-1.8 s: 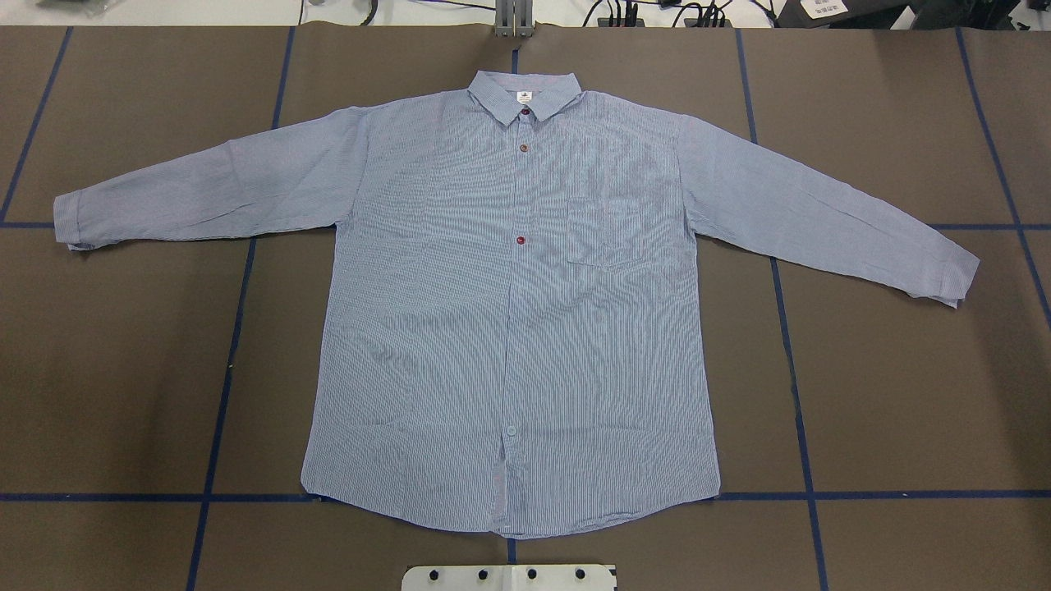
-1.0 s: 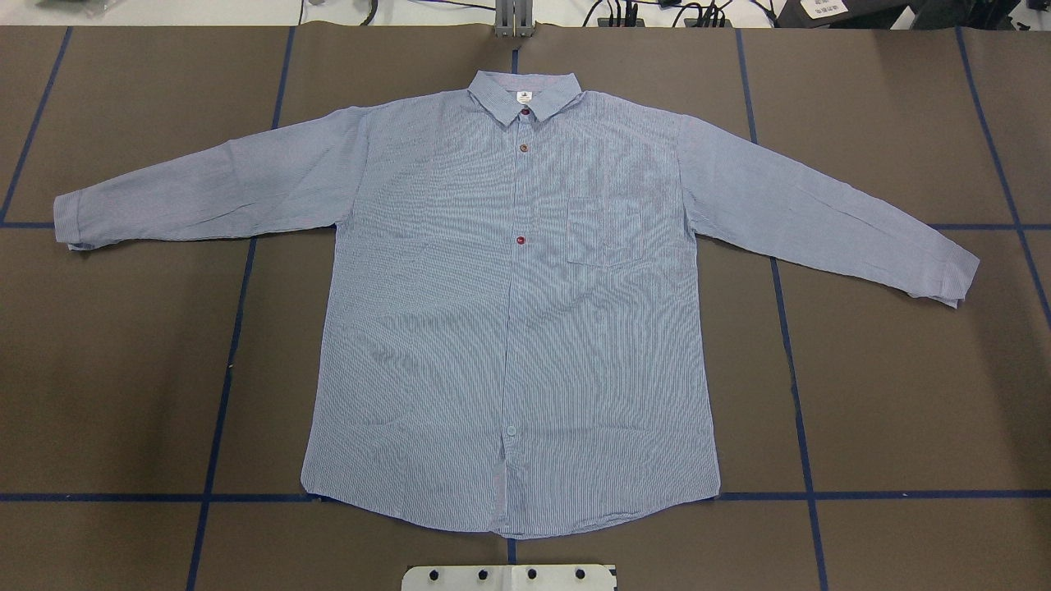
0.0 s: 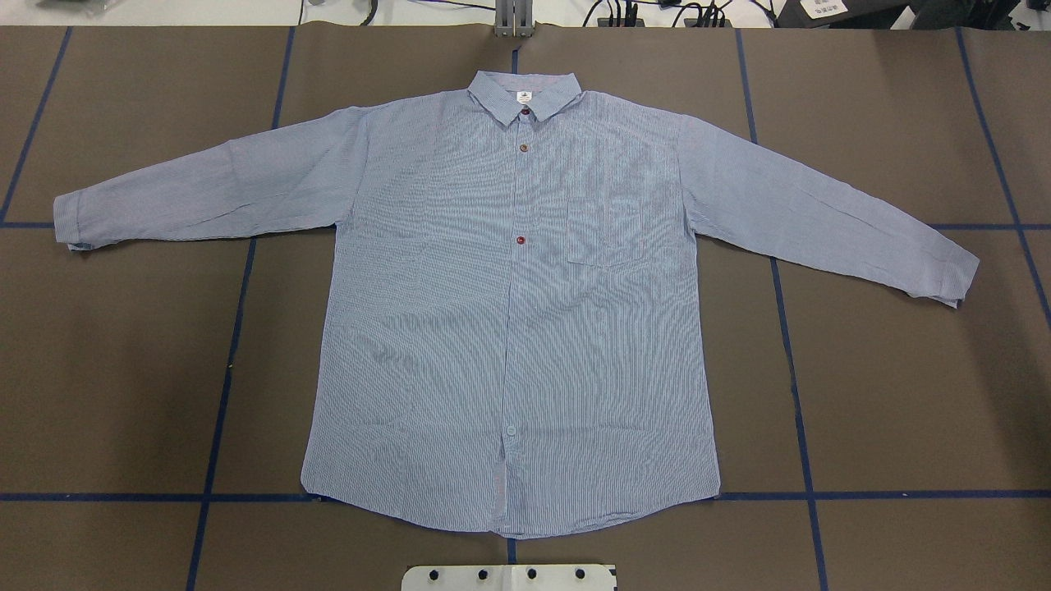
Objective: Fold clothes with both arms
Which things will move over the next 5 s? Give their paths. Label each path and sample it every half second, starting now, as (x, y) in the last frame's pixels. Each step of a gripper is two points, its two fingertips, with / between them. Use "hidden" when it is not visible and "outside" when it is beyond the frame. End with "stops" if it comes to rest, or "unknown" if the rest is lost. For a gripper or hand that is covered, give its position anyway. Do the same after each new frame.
robot's right gripper: outside (1027, 258)/outside (993, 277)/(1047, 272) (953, 287)/(1003, 282) (940, 290)/(988, 286) (947, 297)/(986, 294) (952, 298)/(982, 297) (950, 297)/(976, 295) (952, 299)/(975, 297) stops

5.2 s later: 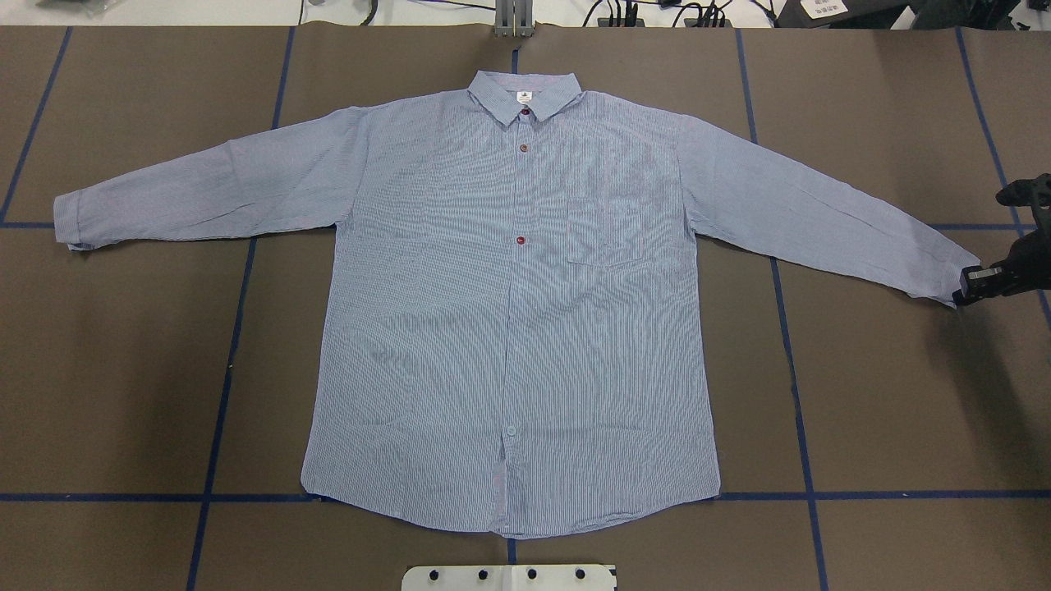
light blue striped shirt: (517, 294) (517, 294) (515, 294) (504, 294) (493, 295) (486, 297) stops
robot's right gripper: (957, 299)/(963, 299) (965, 289)/(966, 289) (972, 273)/(972, 272) (891, 209)/(891, 209) (757, 128)/(757, 128) (666, 76)/(667, 76) (587, 73)/(587, 73) (535, 99)/(535, 99) (502, 137)/(502, 137) (486, 162)/(487, 162) (479, 183)/(479, 183)

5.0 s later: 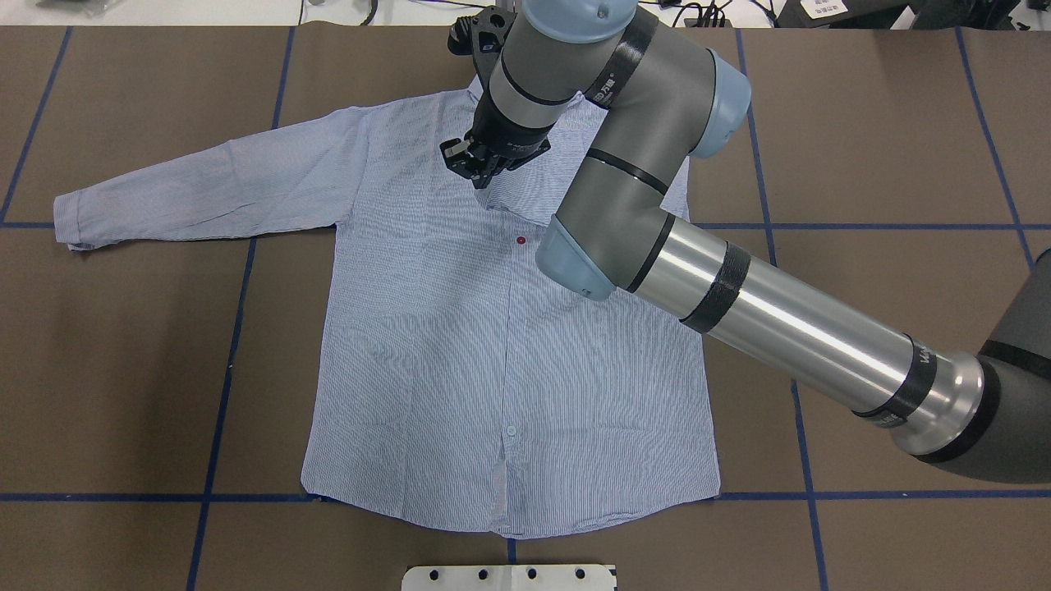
robot's left gripper: outside outside outside outside outside outside/(14, 191) (19, 226)/(69, 211) (34, 224)/(76, 211) (41, 224)/(73, 214) (44, 224)/(72, 215) (51, 221)/(71, 215)
robot's right gripper: (478, 183)/(478, 183) (453, 179)/(454, 179) (406, 190)/(422, 186) (366, 194)/(423, 185) (389, 182)/(460, 177) (525, 184)/(595, 171) (620, 177)/(690, 162) stops

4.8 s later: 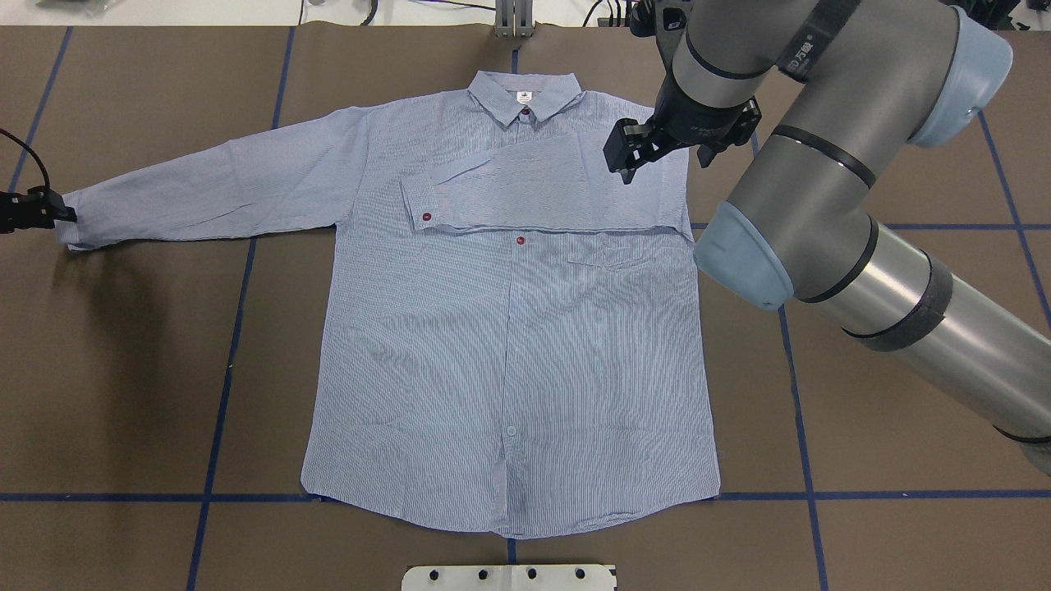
light blue striped shirt: (479, 300) (479, 300) (479, 300) (479, 300) (481, 300) (487, 302) (498, 305) (507, 309) (516, 314) stops
robot's left gripper: (49, 223)/(72, 215) (56, 219)/(69, 215) (59, 218)/(68, 215) (66, 215)/(66, 215) (87, 194)/(88, 193) (151, 124)/(151, 123) (276, 82)/(277, 82) (426, 61)/(427, 61) (483, 64)/(484, 63) (507, 104)/(508, 103) (554, 160)/(555, 159)
robot's right gripper: (627, 177)/(698, 162) (628, 178)/(698, 162) (626, 179)/(697, 164) (627, 180)/(697, 164) (656, 186)/(726, 171) (735, 200)/(806, 185) (837, 211)/(909, 194) (916, 218)/(987, 201) (927, 220)/(997, 203) stops

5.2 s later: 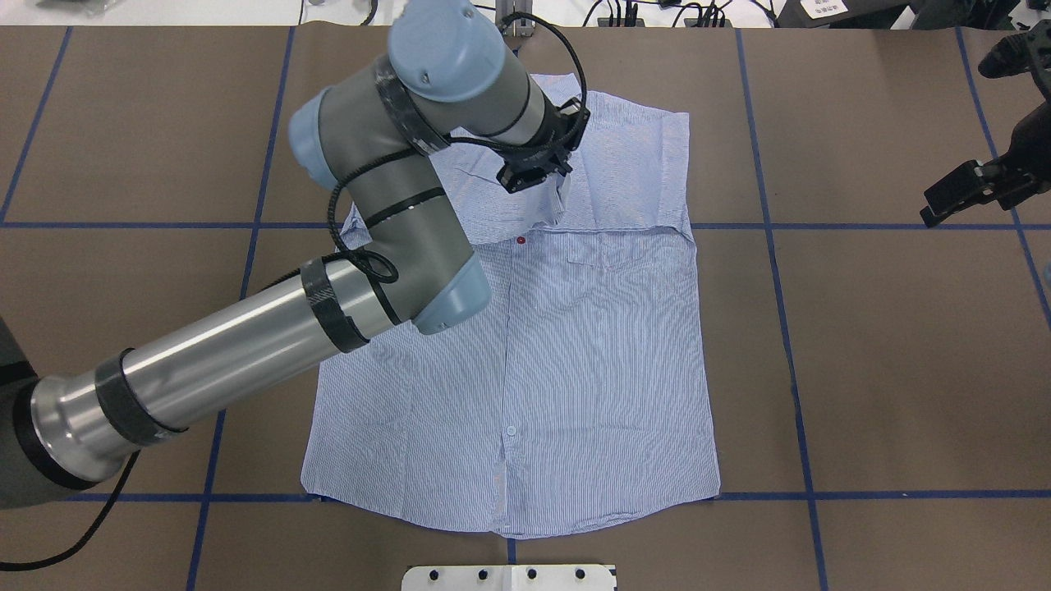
robot's left gripper: (579, 189)/(580, 189) (599, 220)/(601, 218) (597, 238)/(636, 208) (515, 258)/(572, 227) (417, 256)/(483, 237) (385, 257)/(456, 240) (374, 261)/(447, 244) stops
robot's right gripper: (928, 220)/(999, 203) (926, 222)/(996, 207) (921, 223)/(990, 208) (882, 220)/(950, 212) (800, 281)/(864, 281) (734, 374)/(797, 376) (688, 461)/(751, 462) (687, 480)/(750, 481) (689, 485)/(744, 486) (692, 490)/(723, 490) (695, 492)/(717, 492)

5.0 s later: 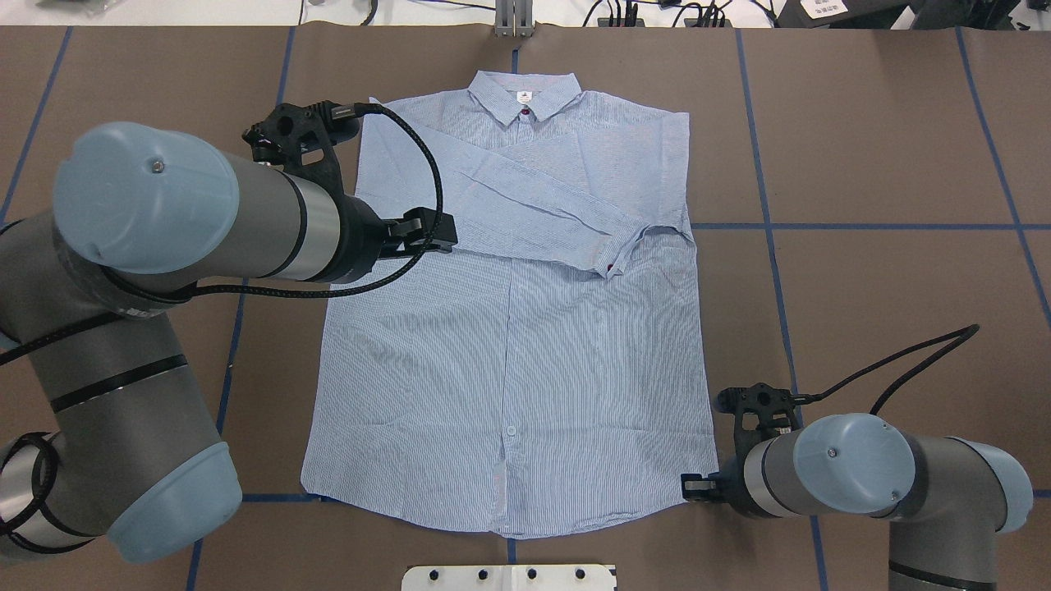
robot's left gripper: (371, 261)/(444, 243) (370, 261)/(442, 243) (337, 290)/(408, 274) (288, 375)/(355, 362) (273, 433)/(335, 418) (286, 457)/(341, 442) (296, 467)/(344, 455) (296, 469)/(339, 459) (298, 469)/(329, 461) stops
robot's right gripper: (694, 492)/(718, 492) (705, 490)/(706, 490) (700, 482)/(701, 482) (692, 470)/(694, 470) (680, 466)/(681, 466) stops

